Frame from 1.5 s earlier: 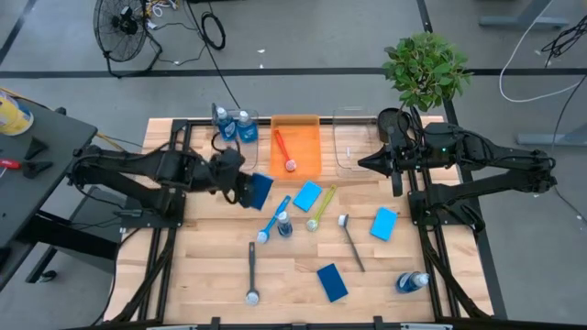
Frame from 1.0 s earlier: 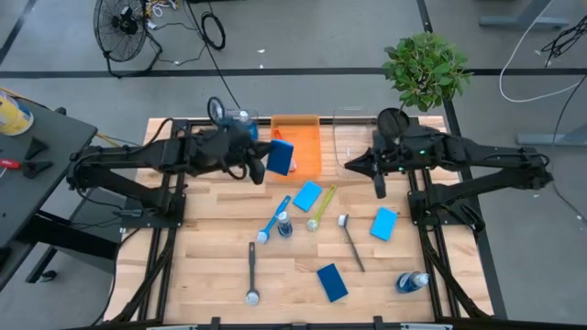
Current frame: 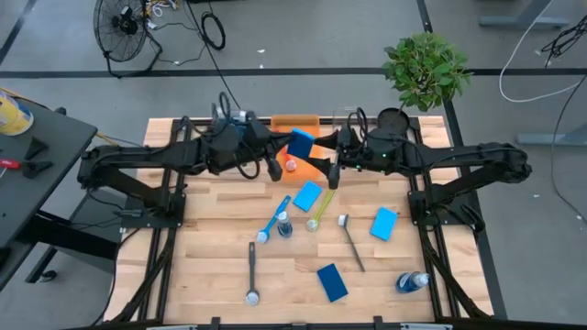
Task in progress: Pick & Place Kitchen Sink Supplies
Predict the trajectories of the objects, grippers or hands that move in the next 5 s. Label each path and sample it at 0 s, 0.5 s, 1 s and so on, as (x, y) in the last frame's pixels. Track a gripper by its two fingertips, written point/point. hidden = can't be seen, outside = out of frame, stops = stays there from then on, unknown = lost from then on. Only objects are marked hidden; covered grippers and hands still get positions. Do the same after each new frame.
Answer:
blue sponge: (300, 144) (303, 144) (306, 144) (307, 143) (311, 143) (320, 142) (332, 140) (344, 134) (351, 126) stops
robot's left gripper: (295, 135)/(295, 135) (302, 137)/(302, 137) (301, 134)/(301, 135) (300, 133)/(302, 136) (298, 130)/(304, 140) (291, 124)/(298, 138) (287, 124)/(294, 137) stops
robot's right gripper: (304, 157)/(310, 140) (304, 158)/(309, 142) (306, 148)/(310, 140) (308, 145)/(309, 143) (308, 147)/(309, 146) (318, 147)/(319, 145) (338, 143)/(339, 141) (351, 138)/(352, 136) (359, 128)/(360, 127) (360, 126)/(361, 124) (355, 133)/(356, 132)

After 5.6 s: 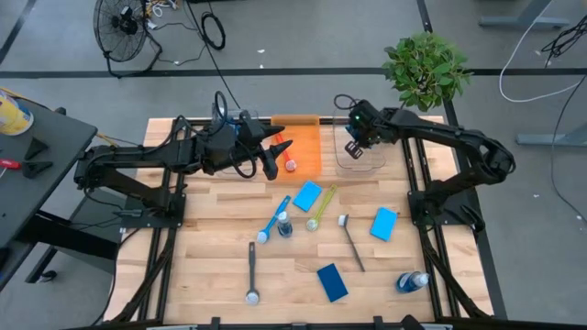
blue sponge: hidden (359, 137) (354, 136) (351, 135) (345, 140) (343, 143) stops
robot's left gripper: (285, 127)/(293, 140) (285, 127)/(293, 140) (285, 127)/(293, 140) (285, 127)/(293, 140) (285, 127)/(292, 141) (285, 127)/(292, 141) (285, 127)/(292, 141) (285, 128)/(292, 141) (285, 128)/(292, 141) (290, 140)/(295, 153) (287, 170)/(289, 184)
robot's right gripper: (358, 138)/(360, 137) (358, 137)/(360, 137) (353, 135)/(355, 135) (352, 132)/(353, 132) (345, 137)/(347, 137) (342, 136)/(351, 138) (340, 138)/(350, 139) (339, 135)/(348, 136) (337, 152)/(343, 148) (335, 182)/(337, 174) (333, 198)/(334, 187)

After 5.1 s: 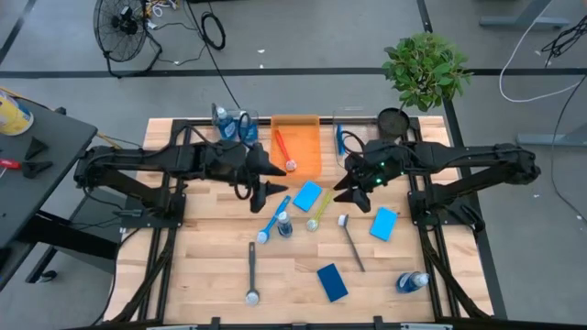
blue dish soap bottle: (284, 225) (284, 225) (284, 225) (284, 225) (284, 225) (284, 225) (285, 226) (287, 218) (290, 204) (283, 186) (261, 159)
robot's left gripper: (287, 176)/(288, 189) (284, 196)/(282, 211) (290, 211)/(284, 225) (291, 213)/(284, 226) (291, 211)/(285, 222) (289, 212)/(284, 222) (290, 216)/(284, 226) (291, 216)/(287, 225) (296, 204)/(293, 212) (287, 181)/(284, 189) (269, 148)/(267, 157)
robot's right gripper: (334, 201)/(334, 191) (335, 208)/(335, 197) (335, 208)/(335, 197) (335, 208)/(336, 196) (336, 207)/(336, 195) (352, 206)/(350, 191) (361, 199)/(360, 185) stops

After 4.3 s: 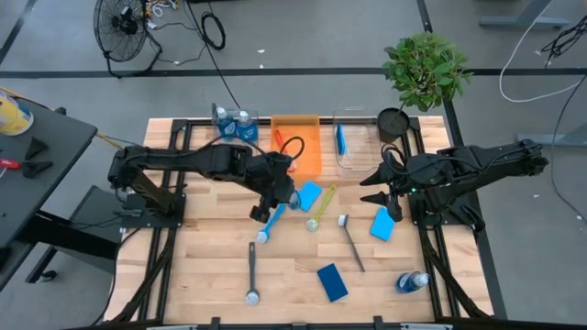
blue dish soap bottle: (292, 196) (270, 170) (248, 144) (238, 137) (234, 136) (236, 126) (236, 126) (226, 126) (227, 122) (228, 118) (229, 115)
robot's left gripper: (293, 193)/(289, 201) (279, 164)/(277, 172) (251, 136)/(250, 145) (242, 123)/(243, 131) (238, 118)/(240, 125) (238, 109)/(241, 116) (236, 110)/(239, 116) (218, 109)/(221, 115) (212, 101)/(216, 108) (219, 88)/(224, 95) (222, 100)/(226, 107)
robot's right gripper: (361, 199)/(360, 185) (360, 199)/(360, 185) (360, 199)/(360, 185) (359, 195)/(360, 181) (359, 195)/(360, 181) (359, 193)/(360, 179) (356, 193)/(357, 179) (356, 191)/(357, 177) (355, 188)/(357, 174) stops

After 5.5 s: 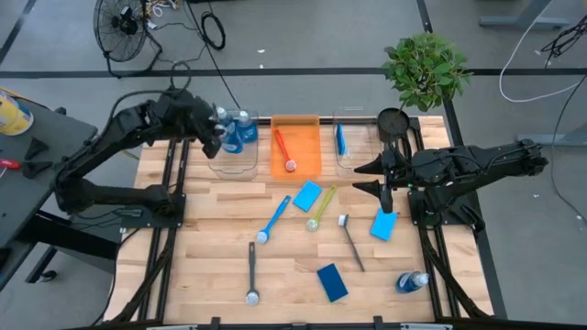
blue dish soap bottle: (229, 138) (233, 146) (226, 145) (226, 146) (230, 151) (228, 150) (227, 144) stops
robot's left gripper: (220, 125)/(224, 130) (226, 133)/(231, 138) (219, 132)/(223, 136) (215, 129)/(221, 132) (226, 137)/(229, 142) (224, 135)/(227, 141) (223, 129)/(226, 134) (223, 129)/(228, 136) (222, 127)/(230, 138) (217, 117)/(227, 129) (223, 114)/(231, 127)
robot's right gripper: (353, 185)/(354, 171) (352, 181)/(355, 168) (352, 177)/(355, 164) (351, 172)/(355, 160) stops

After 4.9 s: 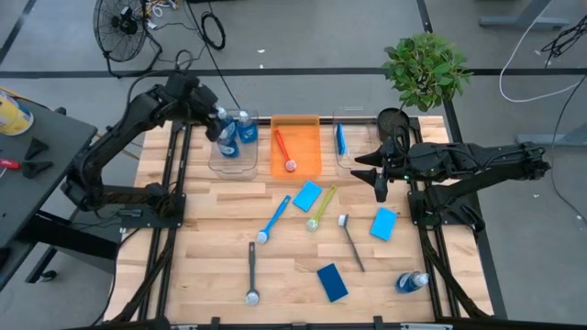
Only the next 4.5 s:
robot's left gripper: (219, 112)/(228, 124) (239, 137)/(245, 151) (245, 158)/(252, 172) (248, 172)/(258, 186) (261, 198)/(271, 212) (265, 207)/(276, 220) (266, 214)/(278, 226) (268, 219)/(280, 230) (269, 220)/(279, 230) (271, 224)/(277, 230)
robot's right gripper: (351, 172)/(355, 160) (351, 172)/(355, 160) (351, 172)/(355, 160) (352, 173)/(356, 161) (352, 173)/(356, 161) (352, 173)/(356, 161) (346, 179)/(350, 167) (341, 188)/(344, 176) stops

